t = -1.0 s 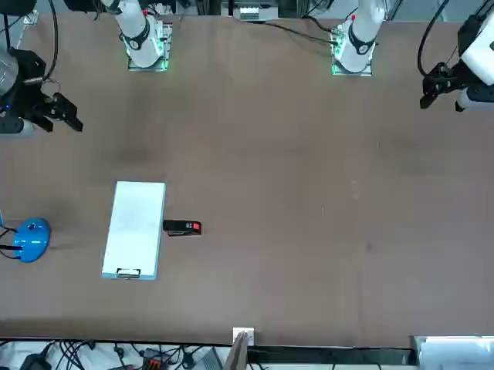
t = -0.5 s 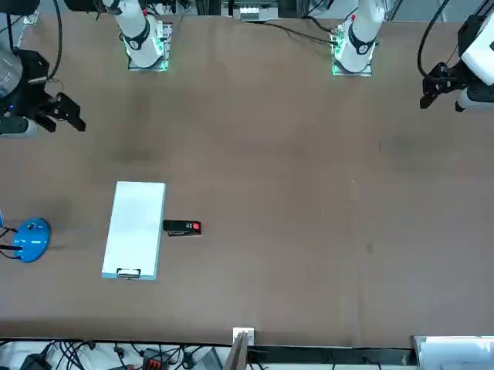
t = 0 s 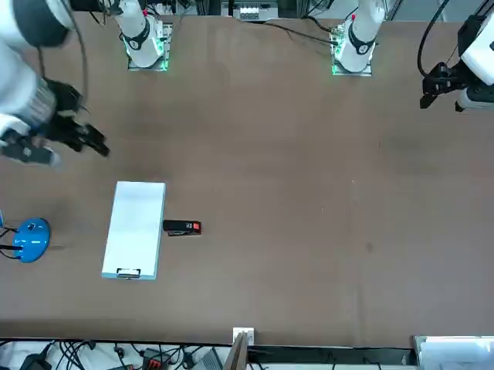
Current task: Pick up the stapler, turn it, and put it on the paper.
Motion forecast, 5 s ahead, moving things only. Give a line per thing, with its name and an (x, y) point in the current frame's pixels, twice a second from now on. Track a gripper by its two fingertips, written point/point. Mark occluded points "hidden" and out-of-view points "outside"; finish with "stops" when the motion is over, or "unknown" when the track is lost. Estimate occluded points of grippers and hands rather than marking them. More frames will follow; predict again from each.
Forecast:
black stapler with red tip: (182, 227) (182, 227) (182, 227) (182, 227) (182, 227) (182, 227) (182, 227) (182, 228) (177, 223) (165, 211) (142, 200)
left gripper: (107, 155)/(79, 150) (148, 187)/(127, 176) (170, 217)/(159, 199) (174, 239)/(171, 215) (174, 246)/(174, 220) (175, 245)/(176, 220) (176, 244)/(178, 220) (177, 240)/(178, 222) (173, 232)/(171, 219) (166, 220)/(157, 210) (146, 208)/(134, 203)

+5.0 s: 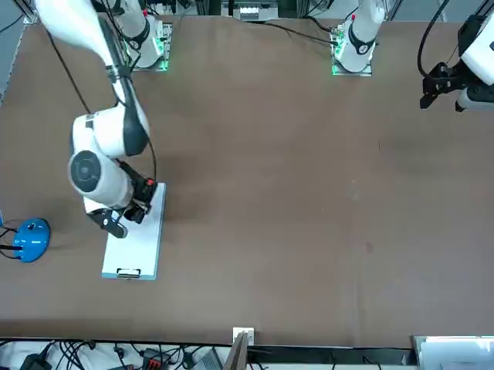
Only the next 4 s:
black stapler with red tip: (142, 200) (137, 212) (132, 215) (132, 220) stops
left gripper: (146, 208)/(134, 203) (142, 216)/(130, 214) (138, 217)/(125, 216) (138, 221)/(125, 220) (140, 223)/(125, 221) (141, 220)/(120, 218) (126, 204)/(101, 206) (104, 173)/(76, 175) (96, 158)/(66, 160)

